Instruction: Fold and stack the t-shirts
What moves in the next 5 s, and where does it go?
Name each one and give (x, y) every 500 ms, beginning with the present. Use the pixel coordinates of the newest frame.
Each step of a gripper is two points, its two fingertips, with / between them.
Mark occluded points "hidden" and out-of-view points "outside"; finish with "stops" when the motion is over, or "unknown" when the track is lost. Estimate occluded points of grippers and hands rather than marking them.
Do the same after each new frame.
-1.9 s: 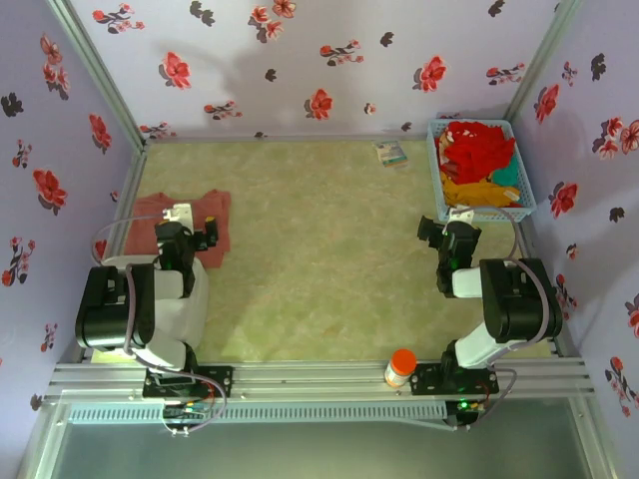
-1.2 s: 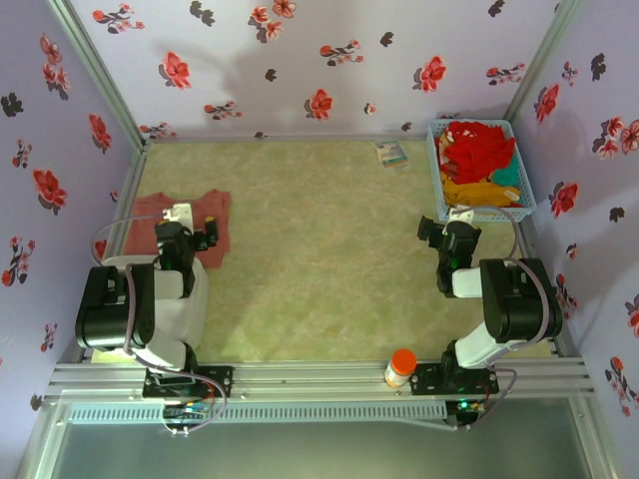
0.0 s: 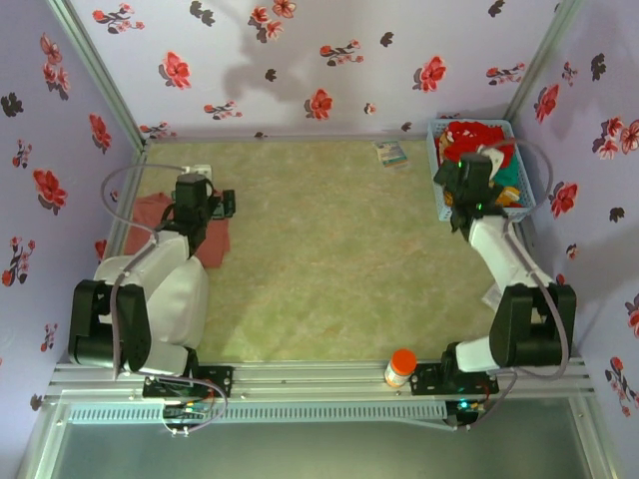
red t-shirt: (477, 152) (477, 152) (477, 152) (477, 152) (475, 154) (443, 183) (404, 218) (373, 246) stops
robot's left gripper: (191, 195)/(225, 194) (226, 209)/(254, 211) (229, 227)/(255, 228) (230, 234)/(255, 234) (232, 232)/(256, 232) (240, 226)/(264, 226) (230, 214)/(253, 212) (241, 232)/(263, 232) (273, 234)/(295, 237) (273, 230)/(295, 233) (249, 225)/(273, 225)
robot's right gripper: (452, 169)/(485, 186) (460, 160)/(486, 179) (457, 152)/(476, 165) (467, 160)/(467, 160) (476, 144)/(476, 144) (448, 147)/(448, 147) (340, 217)/(346, 216) (321, 224)/(352, 218) (405, 224)/(436, 237) (411, 236)/(421, 242) (383, 197)/(383, 197)

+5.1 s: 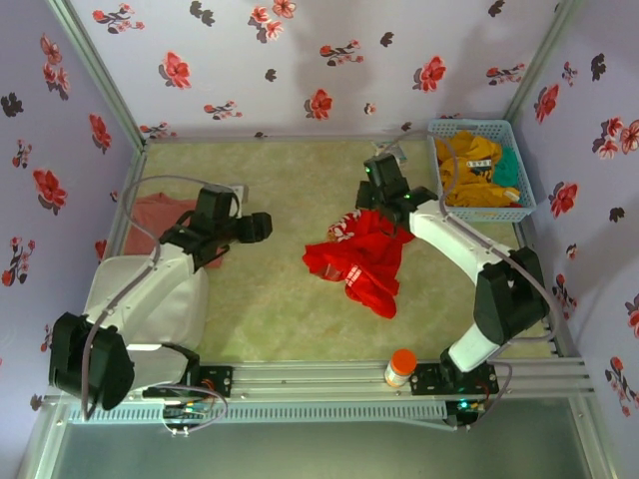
red t-shirt: (367, 247) (356, 242) (353, 245) (350, 246) (350, 246) (350, 246) (348, 241) (344, 232) (339, 224) stops
robot's left gripper: (244, 223)/(267, 222) (223, 227)/(245, 222) (206, 240)/(229, 232) (235, 246)/(258, 240) (240, 241)/(262, 236) (240, 243)/(262, 237) (240, 245)/(262, 239) (237, 249)/(259, 243) (235, 258)/(256, 252) (236, 256)/(258, 250) (247, 248)/(267, 242)
robot's right gripper: (371, 193)/(371, 193) (280, 190)/(281, 190) (256, 207)/(278, 204) (349, 216)/(372, 219) (411, 230)/(425, 238) (411, 236)/(416, 240) (406, 213)/(406, 213) (369, 147)/(369, 147) (332, 126)/(332, 127) (327, 139)/(343, 154) (351, 189)/(371, 197)

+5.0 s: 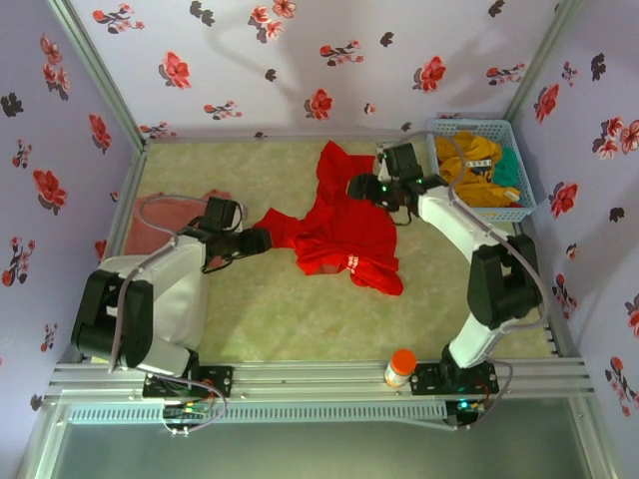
red t-shirt: (339, 224) (340, 224) (342, 223) (342, 223) (342, 223) (340, 228) (336, 235) (333, 240) (333, 239) stops
robot's left gripper: (247, 248)/(268, 242) (259, 243)/(276, 237) (270, 231)/(274, 229) (273, 229)/(273, 229) (268, 215)/(268, 215) (253, 208)/(253, 208) (249, 204)/(249, 204) (241, 218)/(241, 218) (237, 227)/(237, 227) (225, 242)/(225, 242) (239, 287)/(240, 286)
robot's right gripper: (352, 191)/(372, 198) (373, 253)/(391, 256) (373, 261)/(392, 263) (380, 269)/(390, 270) (387, 242)/(387, 242) (329, 294)/(329, 294) (327, 302)/(349, 289) (385, 272)/(403, 276) (386, 282)/(389, 283) (428, 246)/(428, 246) (432, 206)/(432, 206)

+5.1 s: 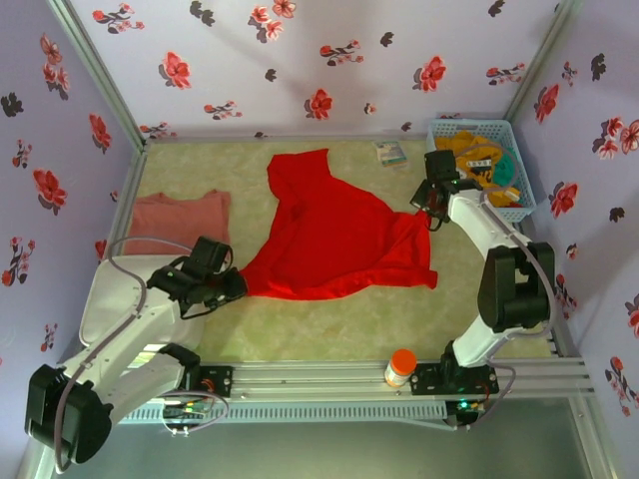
red t-shirt: (333, 234) (332, 236) (332, 236) (332, 236) (332, 236) (332, 236) (328, 235) (319, 234) (313, 234) stops
robot's left gripper: (238, 290)/(243, 288) (248, 251)/(263, 250) (272, 238)/(287, 242) (276, 235)/(277, 235) (241, 217)/(247, 217) (273, 238)/(288, 241) (270, 232)/(270, 232) (221, 230)/(222, 230) (220, 233)/(237, 230) (247, 243)/(264, 243) (245, 250)/(261, 249)
robot's right gripper: (430, 204)/(430, 204) (411, 197)/(440, 211) (402, 241)/(429, 254) (402, 262)/(424, 274) (403, 260)/(423, 271) (402, 259)/(423, 270) (403, 258)/(423, 269) (403, 257)/(423, 267) (404, 243)/(427, 254) (423, 211)/(444, 222) (422, 219)/(424, 220)

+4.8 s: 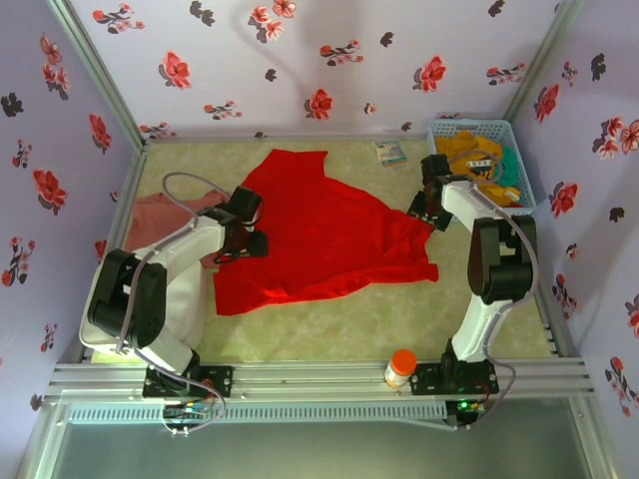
red t-shirt: (313, 234) (311, 234) (308, 235) (308, 235) (308, 234) (311, 233) (316, 229) (322, 223) stops
robot's left gripper: (245, 250)/(262, 249) (245, 250)/(262, 249) (247, 250)/(263, 250) (247, 251)/(263, 250) (246, 250)/(264, 249) (244, 243)/(265, 242) (244, 244)/(265, 243) (242, 258)/(262, 257) (237, 267)/(258, 264) (227, 290)/(246, 283) (222, 288)/(235, 284)
robot's right gripper: (418, 215)/(435, 223) (400, 211)/(400, 211) (350, 264)/(361, 259) (379, 231)/(398, 230) (392, 229)/(408, 234) (404, 224)/(404, 224) (430, 149)/(430, 149) (437, 141)/(438, 141) (418, 159)/(446, 167) (410, 207)/(440, 216) (411, 234)/(438, 243)

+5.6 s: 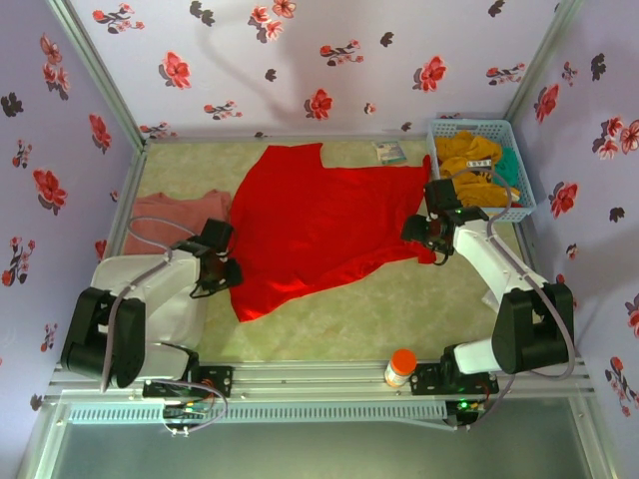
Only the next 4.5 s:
robot's left gripper: (227, 283)/(236, 280) (231, 287)/(237, 286) (229, 286)/(237, 284) (229, 282)/(238, 280) (234, 281)/(236, 281) (237, 283)/(237, 283) (279, 301)/(279, 301) (295, 353)/(295, 353) (268, 324)/(281, 326) (261, 342)/(275, 341)
robot's right gripper: (410, 234)/(436, 243) (413, 234)/(438, 242) (413, 234)/(438, 242) (412, 234)/(436, 243) (412, 235)/(436, 244) (412, 236)/(436, 245) (413, 236)/(437, 245) (417, 241)/(442, 251) (416, 260)/(437, 270) (422, 263)/(422, 263)

